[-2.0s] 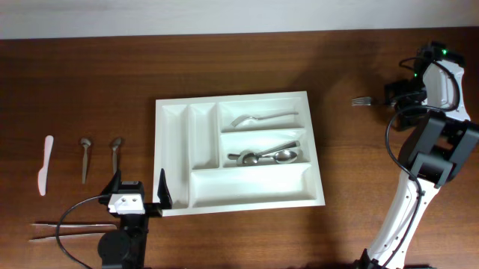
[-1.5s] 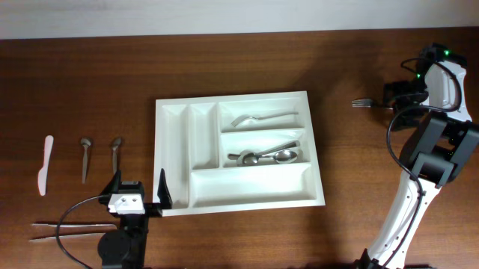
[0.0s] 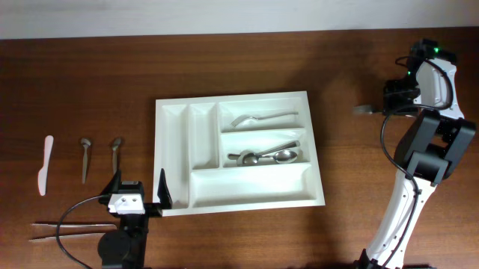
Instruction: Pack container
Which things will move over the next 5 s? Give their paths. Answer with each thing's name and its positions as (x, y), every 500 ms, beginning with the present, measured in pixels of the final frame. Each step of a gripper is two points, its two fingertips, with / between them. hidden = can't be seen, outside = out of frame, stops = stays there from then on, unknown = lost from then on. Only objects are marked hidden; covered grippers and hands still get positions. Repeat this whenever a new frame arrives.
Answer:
metal fork: (387, 112) (391, 88) (365, 84) (320, 94) (275, 103) (261, 124) stops
robot's right gripper: (386, 111)/(387, 114) (396, 92)/(397, 92) (330, 71)/(331, 71) (266, 86)/(266, 87) (267, 102)/(268, 103) (265, 101)/(274, 121) (295, 61)/(317, 87) (396, 36)/(428, 60) (427, 102)/(463, 118) (446, 113)/(478, 134) (448, 108)/outside

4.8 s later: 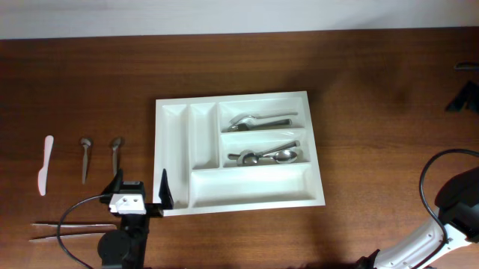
robot's left gripper: (121, 172)/(163, 172) (121, 170)/(162, 169) (124, 184)/(164, 182) (119, 222)/(151, 195) (89, 265)/(98, 222) outside/(80, 239) (70, 258)/(79, 219) (72, 251)/(80, 213) (74, 250)/(82, 213) (76, 250)/(83, 212) (80, 254)/(86, 217)

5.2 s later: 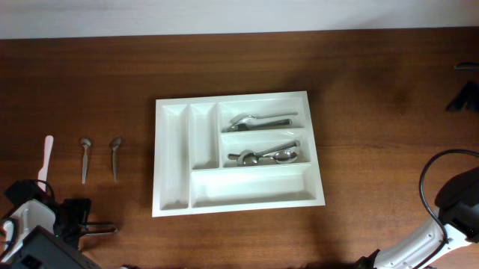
metal tongs: (74, 231) (75, 231) (77, 232) (88, 218) (137, 143) (222, 147) (244, 163) (249, 172) (252, 179) (255, 186) (255, 187)
robot's left gripper: (79, 256)/(85, 218) (78, 249)/(82, 219) (79, 238)/(81, 231) (72, 234)/(72, 231) (95, 138)/(99, 134) (229, 153)/(238, 155) (234, 165)/(243, 171) (240, 168)/(243, 173) (247, 174)/(249, 185) (250, 181)/(251, 192) (251, 173)/(252, 200)

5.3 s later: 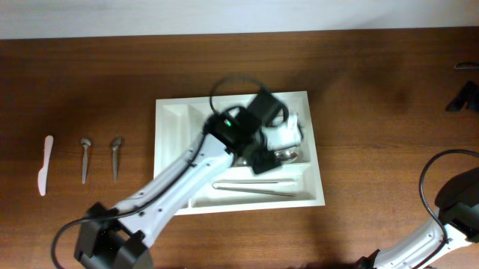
small metal spoon: (116, 158) (116, 158) (116, 158) (116, 158) (116, 158) (116, 158) (118, 157) (122, 157) (137, 154) (161, 149) (177, 162)
robot's left gripper: (261, 119)/(278, 154) (195, 115)/(233, 128) (95, 142)/(136, 133) (87, 162)/(125, 152) (92, 154)/(128, 146) (102, 165)/(136, 157) (111, 158)/(126, 155) (118, 156)/(118, 156) (113, 139)/(113, 139) (166, 131)/(166, 131) (166, 153)/(179, 152)

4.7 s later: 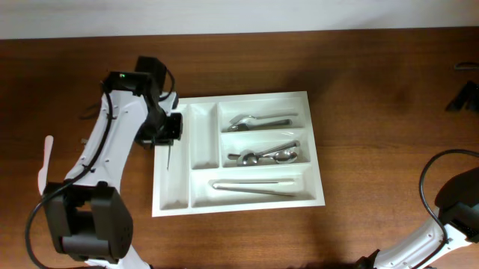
small metal spoon: (170, 146) (181, 172) stops
robot's left gripper: (171, 144)/(171, 144) (160, 149)/(184, 147) (87, 121)/(128, 114) (60, 113)/(103, 107) (71, 127)/(109, 123) (57, 150)/(93, 143) (67, 162)/(101, 155) (65, 158)/(100, 152) (63, 158)/(98, 152) (67, 162)/(101, 156) (67, 162)/(101, 156)

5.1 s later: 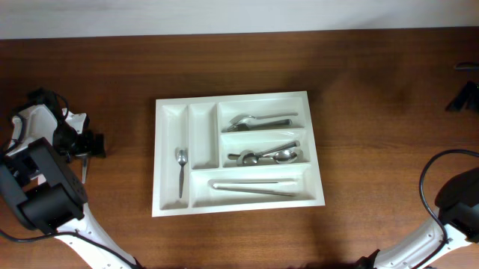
small metal spoon: (85, 159) (85, 159) (85, 159) (88, 159) (95, 144) (102, 125) (135, 108) (171, 119) (184, 145) stops
robot's left gripper: (67, 162)/(101, 156) (67, 162)/(101, 156) (70, 161)/(98, 156) (81, 159)/(87, 158) (84, 158)/(84, 158) (91, 122)/(91, 122) (134, 96)/(134, 96) (176, 106)/(176, 106) (176, 130)/(179, 129) (154, 121)/(186, 117) (46, 138)/(87, 125)

